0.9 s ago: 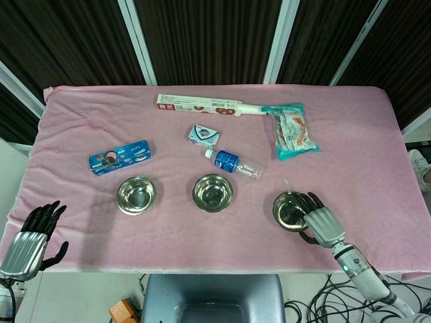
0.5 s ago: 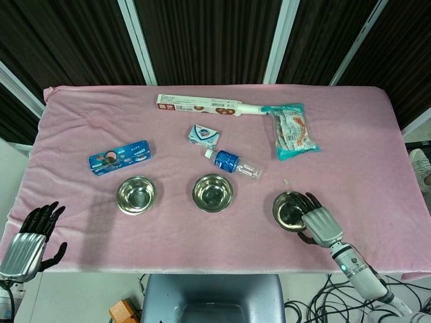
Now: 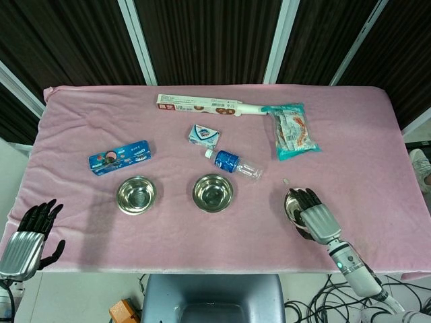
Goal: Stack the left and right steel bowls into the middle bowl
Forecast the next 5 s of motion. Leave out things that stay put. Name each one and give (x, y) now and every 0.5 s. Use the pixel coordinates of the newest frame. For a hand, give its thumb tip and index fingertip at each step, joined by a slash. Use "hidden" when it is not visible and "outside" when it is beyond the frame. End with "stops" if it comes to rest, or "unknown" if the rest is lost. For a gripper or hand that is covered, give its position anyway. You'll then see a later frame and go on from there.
steel bowl: (301, 209) (290, 188) (238, 179) (218, 186) (213, 191) stops
steel bowl: (136, 195) (136, 195) (136, 195) (136, 195) (136, 195) (136, 195) (136, 195) (141, 193) (154, 185) (188, 183) (210, 190)
left robot hand: (63, 241)/(63, 205) (63, 241)/(62, 205) (60, 240)/(58, 204) (60, 241)/(58, 205) (61, 241)/(60, 205) (98, 230)/(102, 198) (129, 223)/(134, 200) (136, 213)/(139, 201) (145, 202)/(147, 195) (176, 199)/(179, 192) (195, 203)/(200, 190)
right robot hand: (296, 225)/(295, 212) (284, 207)/(283, 193) (234, 194)/(229, 179) (217, 205)/(206, 186) (222, 212)/(202, 184) (291, 219)/(281, 180) (336, 229)/(337, 187) (347, 233)/(350, 190) (350, 235)/(354, 192) (352, 236)/(358, 192) (359, 235)/(368, 191)

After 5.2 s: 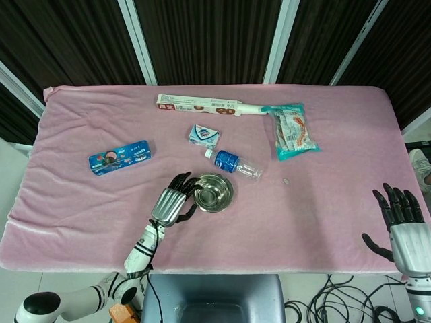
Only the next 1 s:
left robot hand: (195, 205)/(202, 188) (178, 214)/(181, 179) (63, 236)/(57, 199)

